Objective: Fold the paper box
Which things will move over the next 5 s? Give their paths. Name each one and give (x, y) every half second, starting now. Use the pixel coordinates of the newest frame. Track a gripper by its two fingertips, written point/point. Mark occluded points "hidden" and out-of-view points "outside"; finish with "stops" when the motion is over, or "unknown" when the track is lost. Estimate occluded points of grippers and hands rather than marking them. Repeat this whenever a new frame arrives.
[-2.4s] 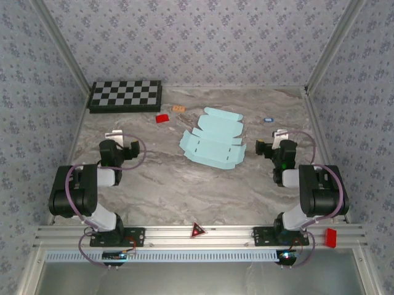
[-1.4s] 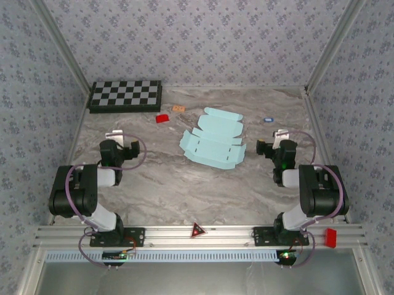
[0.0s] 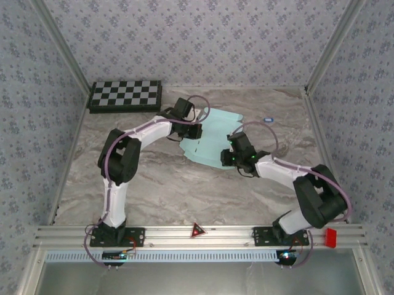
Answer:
light blue paper box: (215, 140) (214, 140) (203, 146) (201, 147) (199, 149) (199, 149) (197, 151) (196, 156) (196, 161) stops
robot's left gripper: (199, 135)/(199, 135) (193, 148)/(193, 148) (191, 160)/(191, 160) (199, 165)/(202, 165) (192, 135)/(194, 135) (182, 139)/(182, 139) (176, 153)/(176, 153) (184, 172)/(184, 172) (196, 179)/(196, 179) (199, 169)/(200, 169) (183, 137)/(189, 138)
robot's right gripper: (224, 156)/(226, 156) (222, 162)/(224, 162) (225, 161)/(227, 161) (224, 154)/(226, 154) (221, 157)/(222, 157) (218, 164)/(218, 164) (221, 158)/(222, 158) (217, 145)/(218, 145) (205, 142)/(206, 142) (204, 140)/(206, 140) (205, 151)/(207, 151)

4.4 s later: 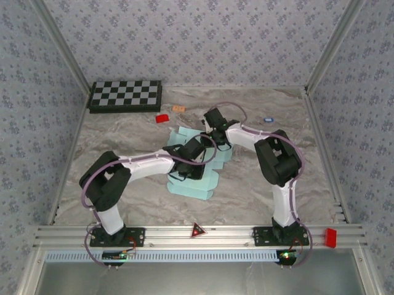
robot's left gripper: (199, 175)/(199, 175) (186, 143)/(191, 143) (175, 133)/(183, 133) (176, 131)/(183, 131) (180, 130)/(185, 130) (184, 128)/(188, 128) (192, 129)/(196, 129) (193, 131)/(198, 131) (174, 124)/(184, 124) (163, 148)/(174, 147) (169, 152)/(178, 151)
robot's right gripper: (204, 143)/(206, 143) (206, 146)/(208, 145) (205, 157)/(208, 156) stops

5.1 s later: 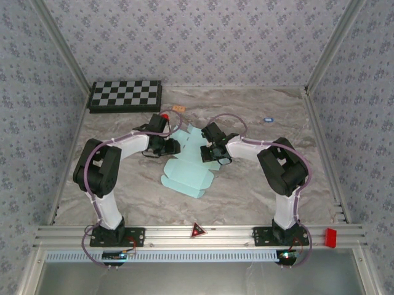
robot's left gripper: (170, 152)/(177, 151) (175, 152)/(181, 151) (181, 154)/(187, 154) (179, 153)/(187, 153) (174, 142)/(181, 142) (175, 138)/(179, 138) (184, 158)/(184, 158) (188, 161)/(188, 161) stops
robot's right gripper: (207, 156)/(207, 156) (207, 156)/(208, 156) (207, 155)/(208, 155) (207, 155)/(208, 155) (206, 151)/(207, 151) (208, 149)/(209, 149) (207, 124)/(215, 122) (205, 130)/(214, 125) (207, 129)/(216, 125) (207, 132)/(214, 129) (207, 134)/(213, 132)

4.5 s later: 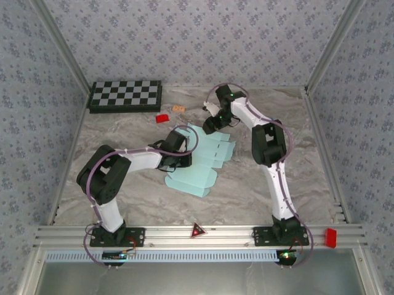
light blue paper box: (198, 160) (198, 160) (198, 160) (197, 152) (199, 154) (199, 153) (201, 151) (201, 151) (201, 152) (201, 151) (201, 148)
robot's left gripper: (189, 162)/(189, 162) (189, 162)/(189, 162) (189, 162)/(189, 162) (181, 159)/(185, 159) (175, 168)/(175, 168) (178, 167)/(178, 167) (180, 165)/(180, 165) (181, 164)/(181, 164) (182, 163)/(182, 163) (181, 163)/(182, 163) (165, 156)/(172, 155)
robot's right gripper: (207, 132)/(214, 129) (207, 134)/(213, 131) (211, 133)/(211, 132) (211, 126)/(211, 126) (208, 126)/(208, 126) (207, 126)/(207, 126) (205, 127)/(206, 127) (205, 129)/(205, 129) (205, 134)/(205, 133) (205, 132)/(205, 132) (206, 128)/(206, 128)

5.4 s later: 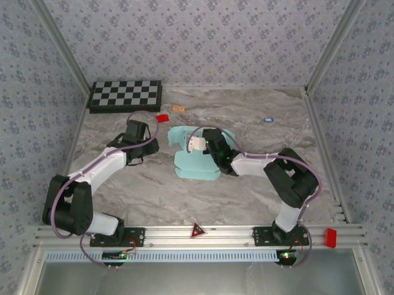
robot's left gripper: (144, 148)/(154, 145) (142, 146)/(153, 143) (155, 144)/(165, 143) (163, 143)/(172, 143) (169, 141)/(177, 143) (175, 141)/(182, 143) (179, 143)/(186, 145) (181, 140)/(187, 142) (182, 138)/(187, 140) stops

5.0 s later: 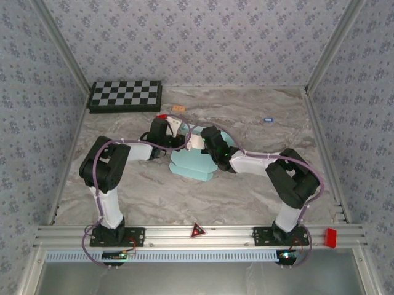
light blue paper box: (199, 152) (198, 151) (197, 151) (194, 151) stops
robot's left gripper: (183, 137)/(187, 139) (184, 137)/(185, 137) (184, 137)/(184, 137) (183, 140)/(184, 141) (174, 141)/(175, 141) (168, 147)/(169, 147) stops
robot's right gripper: (205, 132)/(205, 132) (204, 131)/(204, 131) (204, 133)/(204, 130) (202, 137)/(207, 123) (201, 124)/(213, 111) (211, 119)/(225, 113) (211, 125)/(213, 124) (211, 129)/(212, 128) (210, 129)/(210, 129) (205, 131)/(206, 131) (203, 131)/(203, 131)

